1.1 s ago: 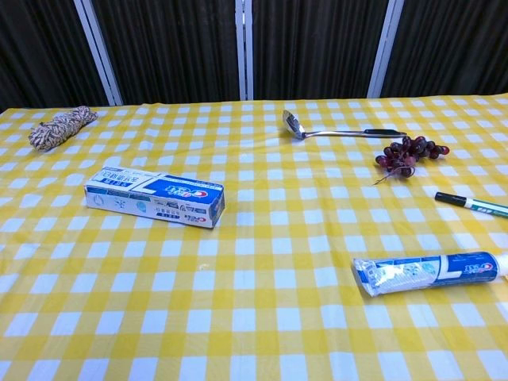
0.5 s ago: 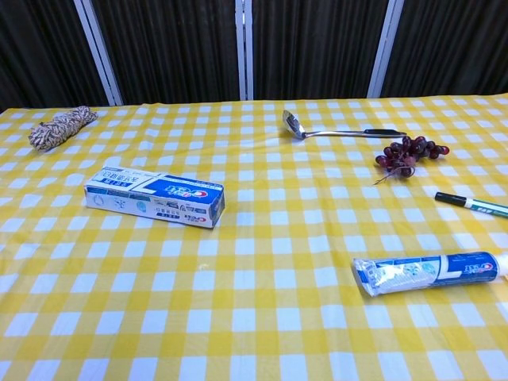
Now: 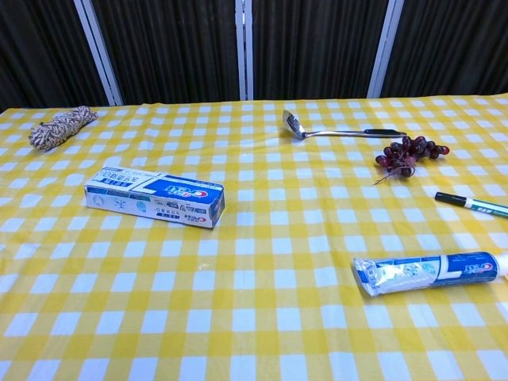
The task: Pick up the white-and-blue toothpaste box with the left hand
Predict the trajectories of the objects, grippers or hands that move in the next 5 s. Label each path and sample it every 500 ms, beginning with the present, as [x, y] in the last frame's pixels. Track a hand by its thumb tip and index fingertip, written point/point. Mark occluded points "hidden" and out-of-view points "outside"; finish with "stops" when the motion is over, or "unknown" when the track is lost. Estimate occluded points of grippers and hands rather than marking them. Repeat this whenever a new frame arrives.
white-and-blue toothpaste box: [155, 197] [155, 197] [155, 197] [155, 197] [157, 196] [167, 181] [188, 124] [226, 67] [247, 26] [220, 26] [177, 116]
white-and-blue toothpaste tube: hidden hidden hidden hidden hidden hidden hidden hidden [239, 147] [257, 173] [257, 173]
left robot hand: outside [40, 190]/[97, 102] [116, 196]/[166, 132] [153, 215]/[195, 165] [173, 218]/[203, 178] [186, 195]/[206, 161] [204, 139]/[218, 94] [234, 66]/[235, 20] [252, 32]/[248, 0] outside [153, 114]/[165, 49]

